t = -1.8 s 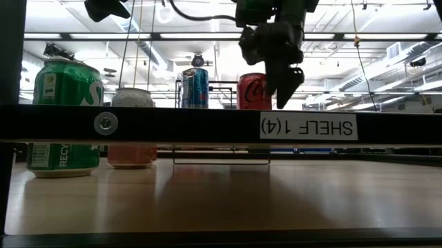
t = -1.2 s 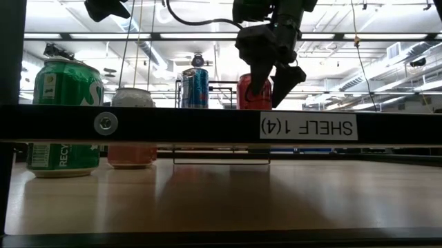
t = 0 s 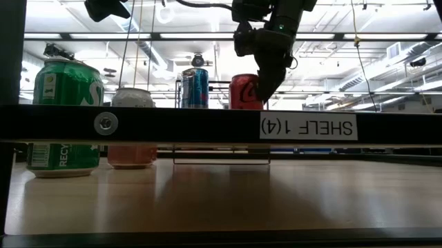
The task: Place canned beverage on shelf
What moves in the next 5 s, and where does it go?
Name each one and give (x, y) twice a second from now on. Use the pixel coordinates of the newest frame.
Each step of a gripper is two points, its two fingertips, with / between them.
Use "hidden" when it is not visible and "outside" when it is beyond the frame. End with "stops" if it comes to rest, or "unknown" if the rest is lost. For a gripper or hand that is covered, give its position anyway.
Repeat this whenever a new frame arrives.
red Fanta can: hidden hidden hidden hidden hidden hidden hidden hidden hidden (430, 86) (365, 73)
robot's left gripper: (130, 17)/(127, 1) (130, 17)/(127, 1) (124, 15)/outside (130, 24)/(126, 1) (149, 34)/(157, 15) (162, 34)/(172, 16) stops
robot's right gripper: (259, 100)/(261, 104) (261, 104)/(260, 104) (288, 92)/(289, 98) (296, 49)/(298, 61) (364, 14)/(350, 41) outside/(423, 29) outside outside outside outside/(424, 92) (389, 68)/(349, 84)

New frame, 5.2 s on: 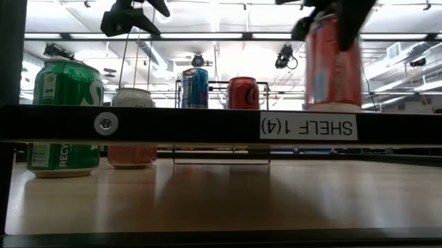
red Fanta can: (333, 66) (295, 78) (263, 89) (256, 94) (252, 96) (252, 96) (251, 97) (251, 97) (251, 97) (252, 96) (256, 94)
robot's left gripper: (160, 34)/(169, 16) (160, 34)/(169, 16) (151, 33)/(159, 14) (124, 43)/(131, 27) stops
robot's right gripper: (345, 56)/(319, 74) (288, 56)/(276, 72) (267, 82)/(258, 91) (258, 90)/(252, 95) (253, 95)/(247, 100) (253, 96)/(247, 103) (247, 77)/(243, 88) (246, 56)/(241, 69) (243, 45)/(236, 58) (252, 77)/(243, 85) (257, 71)/(247, 83)

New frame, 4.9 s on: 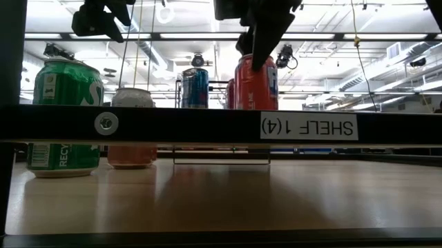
red Fanta can: (140, 132) (140, 132) (140, 132) (140, 132) (139, 132) (138, 132) hidden (133, 81) (152, 37) (164, 23) (174, 43)
robot's left gripper: (122, 42)/(129, 26) (124, 45)/(129, 29) (137, 79)/(146, 64) (146, 106)/(151, 94) (149, 112)/(149, 102) (149, 121)/(145, 112) (147, 121)/(141, 115) (145, 90)/(139, 80) (157, 32)/(158, 8) (166, 17)/outside (196, 35)/(207, 2)
robot's right gripper: (256, 72)/(246, 83) (252, 56)/(247, 70) (256, 22)/(258, 41) (263, 21)/(266, 39) (263, 19)/(267, 38) (262, 20)/(267, 38) (262, 20)/(267, 38) (276, 25)/(279, 38) (281, 18)/(286, 29) (295, 12)/(295, 24) (313, 0)/(308, 15)

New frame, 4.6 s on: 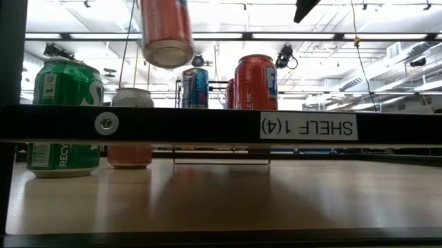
red Fanta can: (166, 22) (176, 48) (186, 74) (190, 85) stops
robot's left gripper: (172, 21)/outside (197, 38)/(207, 7) (200, 68)/(206, 48) (199, 79)/(206, 62) (203, 79)/(211, 61) (200, 85)/(207, 68) (200, 85)/(208, 68) (198, 84)/(209, 61) (184, 44)/(188, 19) (146, 23)/outside (140, 59)/(127, 42)
robot's right gripper: (298, 10)/(297, 22) outside/(309, 13) outside/(309, 8) outside/(308, 7) outside/(307, 7) outside/(304, 5) outside/(301, 4) outside/(301, 3) outside/(300, 3) stops

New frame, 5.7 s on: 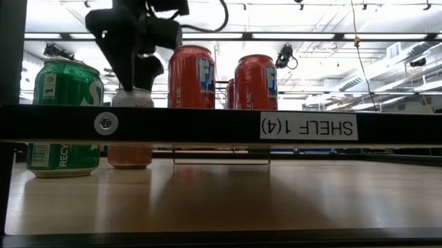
white and pink can: (131, 128) (129, 125) (127, 122) (142, 90) (169, 40) (207, 0) (291, 0) (307, 0) (284, 28) (271, 63) (272, 69)
robot's left gripper: (147, 104)/(130, 91) (140, 128)/(125, 122) (140, 128)/(131, 122) (134, 85)/(125, 69) (155, 5)/outside outside outside (292, 3)/outside (274, 38)/outside (262, 71)/(282, 37) (266, 78)/(284, 48)
robot's right gripper: outside/(298, 2) outside/(302, 5) outside/(302, 5) outside/(303, 5) outside/(305, 6) outside outside outside stops

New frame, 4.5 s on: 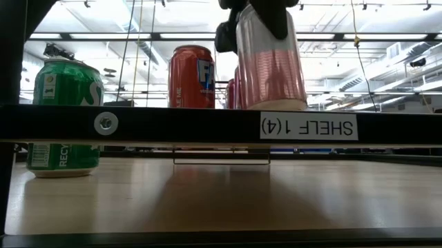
white and pink can: (271, 63) (272, 69) (276, 72) stops
robot's left gripper: (262, 71)/(282, 37) (266, 78)/(284, 48) (267, 84)/(286, 54) (265, 85)/(292, 47) (267, 52)/(294, 6) (209, 5)/outside outside outside outside outside outside

